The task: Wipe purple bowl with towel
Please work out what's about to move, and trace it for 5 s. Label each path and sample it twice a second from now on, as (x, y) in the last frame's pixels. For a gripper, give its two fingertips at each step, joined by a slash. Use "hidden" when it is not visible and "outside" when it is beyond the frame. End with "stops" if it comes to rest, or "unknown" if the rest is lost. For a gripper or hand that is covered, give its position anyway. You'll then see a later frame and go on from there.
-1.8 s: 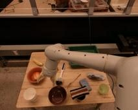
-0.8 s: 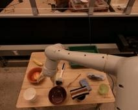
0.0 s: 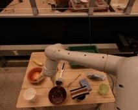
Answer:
robot's right gripper: (53, 86)/(38, 82) (53, 85)/(39, 81) (67, 80)/(54, 74) (82, 76)/(70, 68) (84, 76)/(72, 68) (87, 74)/(76, 65) (100, 73)/(92, 62) (106, 76)/(101, 65) (102, 74)/(98, 63) (99, 75)/(95, 65) (98, 79)/(94, 68)

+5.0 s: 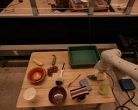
gray-blue towel: (96, 77) (96, 77) (95, 76) (93, 74) (82, 67) (74, 65) (68, 66) (64, 69) (63, 84) (61, 90) (58, 94)
robot's right gripper: (98, 79)/(94, 68) (98, 81)/(95, 70) (96, 79)/(95, 75) (95, 73)/(95, 72) (85, 64)/(85, 63) (72, 62)/(71, 61) (66, 64)/(66, 63) (66, 68)/(66, 67) (66, 82)/(65, 81) (65, 86)/(64, 85) (62, 91)/(62, 90)

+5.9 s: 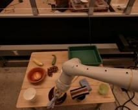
gray-blue towel: (53, 101) (54, 103) (57, 98) (56, 98) (52, 101) (59, 102) (62, 98) (55, 99) (46, 101) (55, 101) (65, 100)
robot's right gripper: (56, 96)/(55, 96) (56, 100)/(55, 100) (62, 94)/(61, 93) (57, 91)/(56, 91) (51, 96)/(50, 96) (59, 100)/(58, 99) (65, 93)/(64, 93) (56, 92)/(55, 91) (47, 97)/(46, 96) (56, 100)/(55, 100) (67, 96)/(66, 96)

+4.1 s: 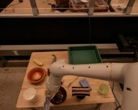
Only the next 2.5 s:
gray-blue towel: (47, 102) (57, 101) (64, 100) (60, 102) (56, 103) (53, 104)
robot's right gripper: (48, 98)/(47, 97) (59, 100)/(58, 100) (67, 96)/(66, 95) (57, 94)/(56, 93) (49, 96)/(48, 96) (57, 100)/(56, 100)

